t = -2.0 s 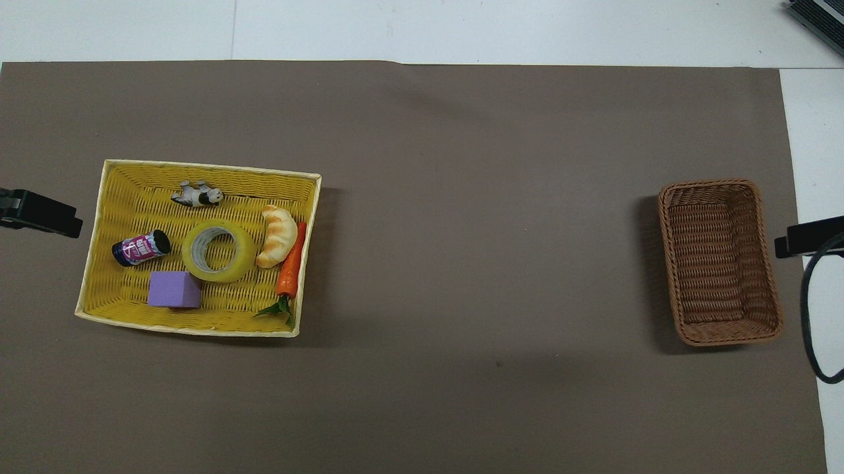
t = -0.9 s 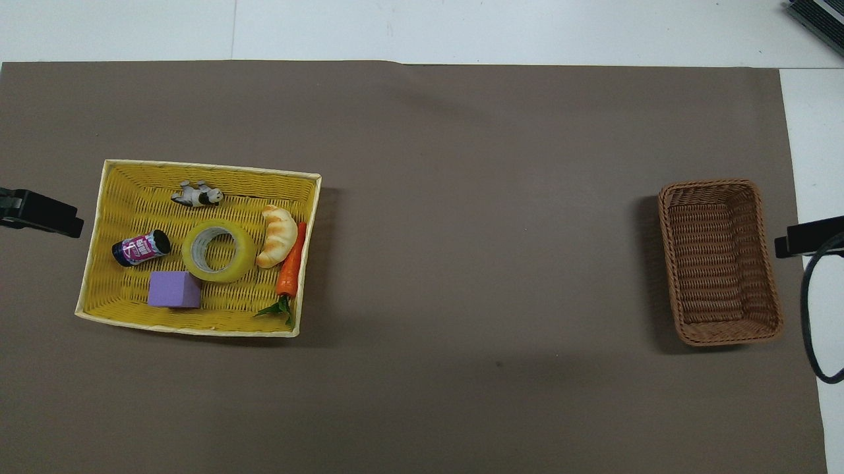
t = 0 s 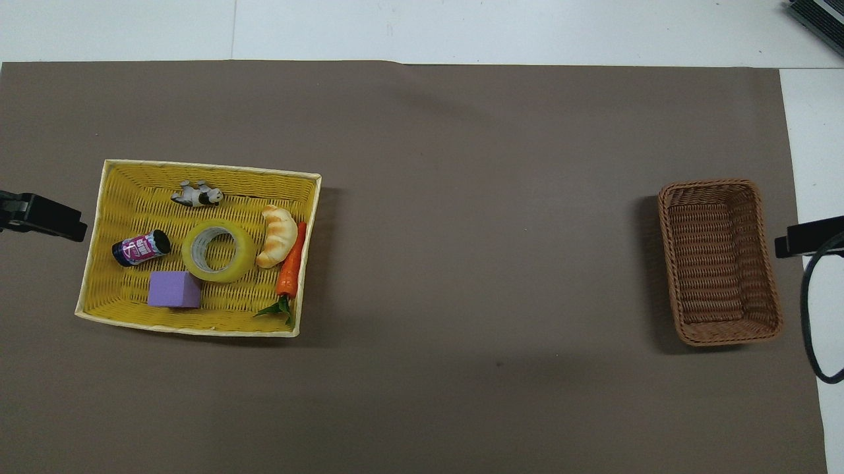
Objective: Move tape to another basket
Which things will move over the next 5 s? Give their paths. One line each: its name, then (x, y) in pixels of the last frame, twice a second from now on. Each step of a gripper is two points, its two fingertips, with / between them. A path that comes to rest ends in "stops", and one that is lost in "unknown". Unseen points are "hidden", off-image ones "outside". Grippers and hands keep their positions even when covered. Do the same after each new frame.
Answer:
yellow tape roll: (218, 250) (218, 250) (218, 250) (218, 250) (218, 250) (216, 250) (211, 249) (189, 233) (163, 214) (229, 220) (325, 240)
robot's left gripper: (75, 231)/outside (93, 229)/(22, 222) (132, 233)/(70, 226) (183, 240)/(130, 231) (205, 243)/(159, 230) (210, 250)/(174, 240) (198, 247)/(188, 244) (174, 228)/(162, 226) (129, 214)/(115, 214) (213, 223)/(199, 225) (303, 248)/(288, 252)
robot's right gripper: outside/(781, 248) outside/(781, 248) outside/(781, 248) outside/(781, 248) outside/(781, 248) outside/(781, 248) outside/(781, 247) outside/(781, 247) outside/(771, 249) (755, 254)/(685, 261) (660, 271)/(602, 279)

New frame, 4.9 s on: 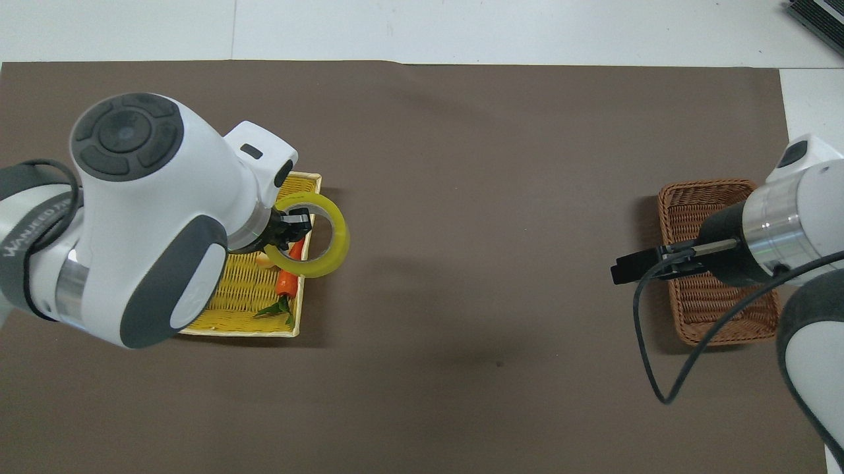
yellow tape roll: (307, 234) (388, 261) (430, 292) (448, 299) (463, 300) (475, 301) (488, 303) (498, 311) (507, 321) (583, 307) (658, 272)
robot's left gripper: (284, 242)/(269, 245) (363, 269)/(348, 273) (401, 298)/(387, 301) (420, 303)/(405, 307) (433, 306)/(419, 311) (446, 310)/(432, 316) (460, 313)/(446, 318) (476, 299)/(448, 311) (493, 283)/(430, 313) (389, 231)/(329, 262) (265, 191)/(206, 216)
robot's right gripper: (677, 265)/(617, 274) (608, 287)/(559, 292) (551, 295)/(507, 295) (508, 300)/(467, 297) (510, 305)/(473, 304) (522, 300)/(491, 310) (520, 303)/(492, 316) (504, 316)/(495, 320) (504, 321)/(504, 321) (571, 310)/(571, 310) (665, 275)/(665, 275)

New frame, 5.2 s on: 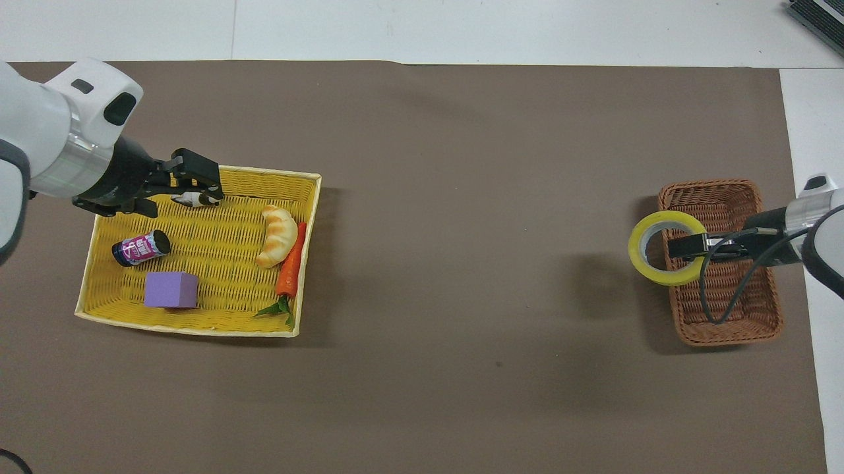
yellow tape roll: (669, 248) (699, 243) (726, 252) stops
robot's left gripper: (218, 191)/(158, 208) (168, 206)/(103, 205) (157, 208)/(92, 205) (140, 203)/(70, 199) (115, 206)/(41, 200) (65, 208)/outside stops
robot's right gripper: (671, 255)/(671, 255) (703, 251)/(703, 251) (728, 257)/(728, 257) (723, 265)/(723, 265) (735, 263)/(717, 261) (758, 243)/(726, 242) (762, 217)/(719, 218) (734, 220)/(678, 218) (777, 240)/(708, 232) (801, 249)/(721, 239) outside/(761, 254)

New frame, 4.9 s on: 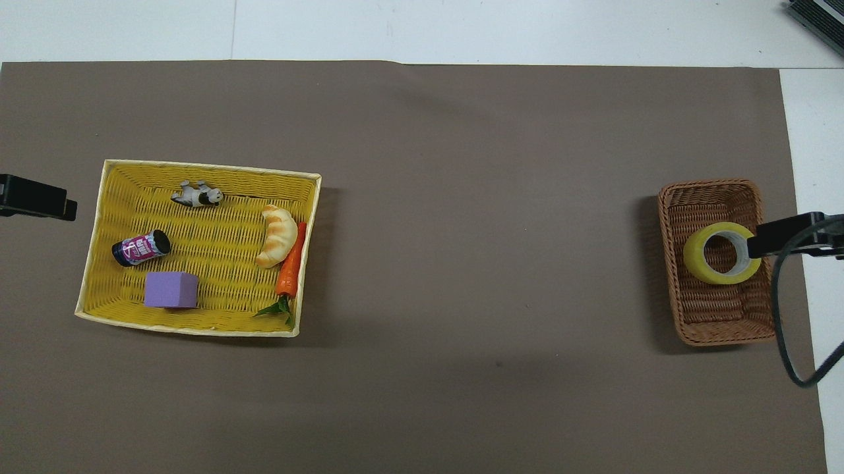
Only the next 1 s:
robot's right gripper: (832, 248)/(751, 247) outside/(770, 258) outside/(772, 249)

